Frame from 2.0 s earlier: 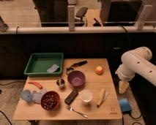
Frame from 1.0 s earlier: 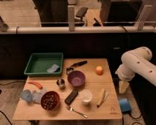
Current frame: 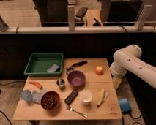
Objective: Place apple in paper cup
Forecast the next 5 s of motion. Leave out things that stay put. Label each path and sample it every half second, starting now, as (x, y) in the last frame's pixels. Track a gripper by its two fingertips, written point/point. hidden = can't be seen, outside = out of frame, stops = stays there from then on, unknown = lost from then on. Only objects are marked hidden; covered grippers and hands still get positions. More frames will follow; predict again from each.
robot's right gripper: (114, 86)/(109, 69) (109, 82)/(105, 66) (106, 80)/(102, 64) (105, 78)/(101, 64) (103, 76)/(100, 62) (102, 74)/(99, 61) (102, 73)/(98, 60) (102, 73)/(97, 60) (101, 72)/(96, 60) (101, 72)/(95, 60) (101, 72)/(95, 60)

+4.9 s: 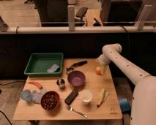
robot's right gripper: (101, 72)/(95, 60) (100, 72)/(94, 60) (100, 72)/(93, 60) (100, 72)/(92, 60) (99, 71)/(92, 60) (99, 71)/(91, 61) (99, 71)/(91, 61) (98, 71)/(90, 61) (98, 71)/(89, 61) stops

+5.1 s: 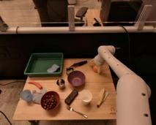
red-yellow apple: (97, 69) (96, 68) (96, 68) (96, 68) (95, 68) (95, 68) (95, 68) (94, 67) (93, 66) (93, 65) (92, 65)
robot's right gripper: (97, 71)/(89, 61) (97, 71)/(88, 61) (97, 71)/(88, 61) (97, 71)/(88, 61) (96, 71)/(88, 61) (96, 71)/(88, 61) (96, 71)/(88, 60) (96, 70)/(88, 60) (94, 68)/(89, 62) (93, 66)/(90, 62) (91, 63)/(91, 62)

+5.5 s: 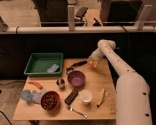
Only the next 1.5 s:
red-yellow apple: (91, 64) (89, 62) (86, 62) (82, 61)
robot's right gripper: (90, 62)/(89, 61) (88, 61)/(87, 61) (85, 61)/(84, 60) (81, 60)/(80, 59)

